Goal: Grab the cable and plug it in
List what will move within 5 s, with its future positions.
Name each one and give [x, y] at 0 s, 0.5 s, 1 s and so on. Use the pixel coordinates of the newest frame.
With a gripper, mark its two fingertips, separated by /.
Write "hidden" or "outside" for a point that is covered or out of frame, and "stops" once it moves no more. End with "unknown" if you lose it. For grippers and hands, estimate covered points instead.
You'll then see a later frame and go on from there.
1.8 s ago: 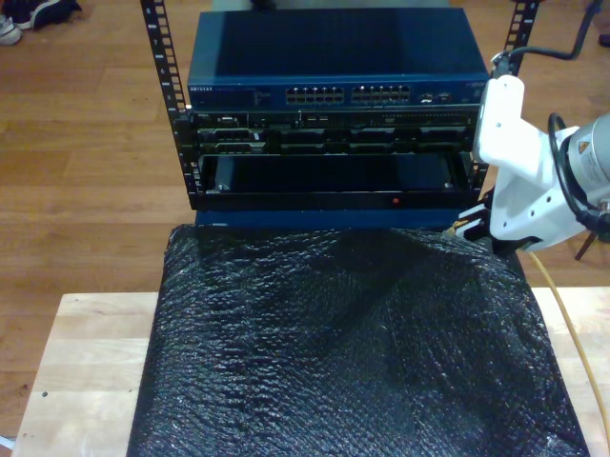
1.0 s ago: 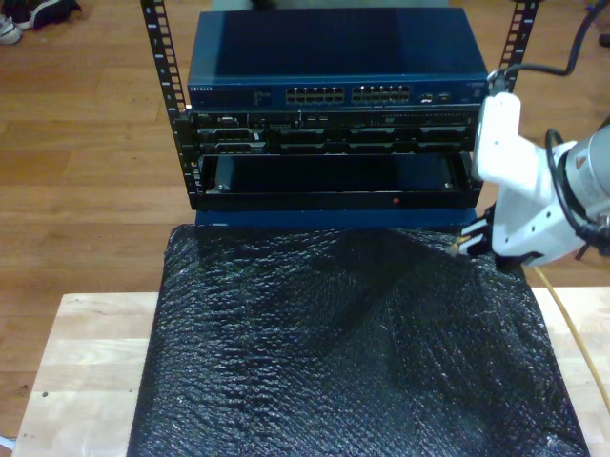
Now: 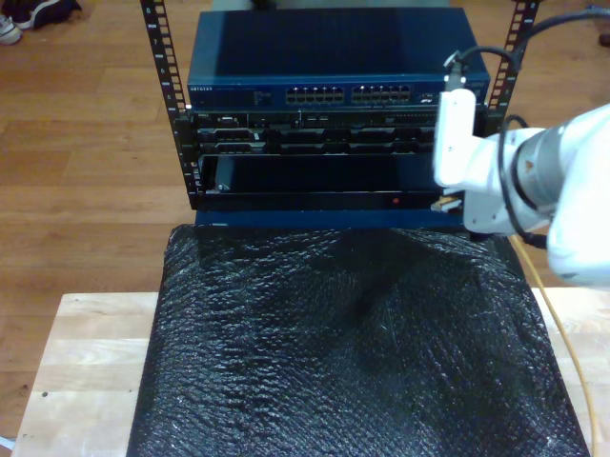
yellow ethernet cable: [543, 290] [537, 284] [532, 277] [525, 270] [516, 262] [509, 252] [510, 247] [513, 250] [513, 251] [509, 251] [501, 249]
robot gripper: [441, 208]/[444, 194] [431, 192]/[434, 179] [421, 175]/[424, 163] [408, 157]/[412, 146] [385, 135]/[390, 126] [370, 110]/[376, 103] [374, 96]/[380, 91] [385, 99]/[392, 94] [394, 95]/[401, 90] [402, 92]/[410, 88] [409, 94]/[418, 91]

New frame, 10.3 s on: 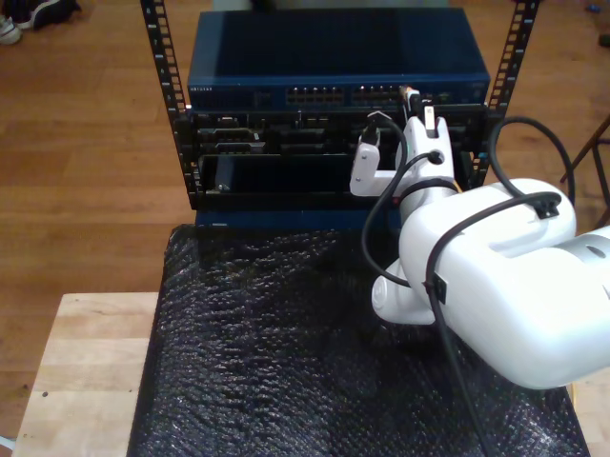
robot gripper: [406, 93]/[415, 91] [405, 97]/[414, 95] [404, 95]/[413, 93] [403, 91]/[412, 89] [400, 91]/[410, 89] [394, 98]/[413, 96] [410, 94]/[434, 90] [464, 95]/[490, 86] outside outside outside

